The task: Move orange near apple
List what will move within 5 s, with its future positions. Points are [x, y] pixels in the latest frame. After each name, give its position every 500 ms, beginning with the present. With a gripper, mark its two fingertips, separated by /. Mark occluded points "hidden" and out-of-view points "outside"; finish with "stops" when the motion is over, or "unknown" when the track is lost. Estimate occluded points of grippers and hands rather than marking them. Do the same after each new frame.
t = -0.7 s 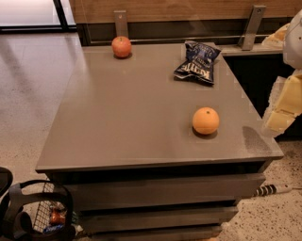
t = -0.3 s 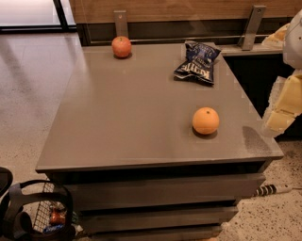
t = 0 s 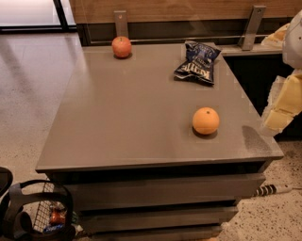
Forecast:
orange: [206, 121] [206, 121] [206, 121] [206, 121] [206, 121] [206, 121] [206, 121] [205, 121] [204, 121] [203, 118] [202, 112]
robot gripper: [265, 133]/[262, 43] [256, 134]/[260, 52] [242, 139]/[250, 64] [225, 145]/[236, 75] [206, 151]/[221, 86] [201, 144]/[214, 92] [196, 137]/[208, 99] [192, 132]/[203, 104] [191, 130]/[200, 106] [190, 127]/[198, 105] [189, 121]/[196, 98]

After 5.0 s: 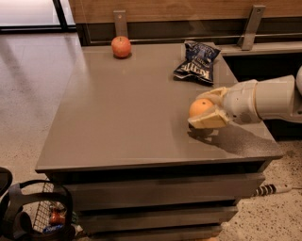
orange: [202, 112] [192, 73] [182, 34] [173, 10] [165, 15] [153, 25] [148, 34] [145, 44] [143, 51] [143, 55] [143, 54]
robot gripper: [189, 121]/[196, 98] [179, 80]/[187, 61] [169, 40]/[177, 25] [159, 14]/[168, 2] [152, 20]/[161, 7] [140, 29]/[150, 18] [136, 39]/[145, 27] [134, 49]/[143, 38] [133, 56]/[141, 44] [132, 59]/[141, 48] [131, 61]/[141, 47]

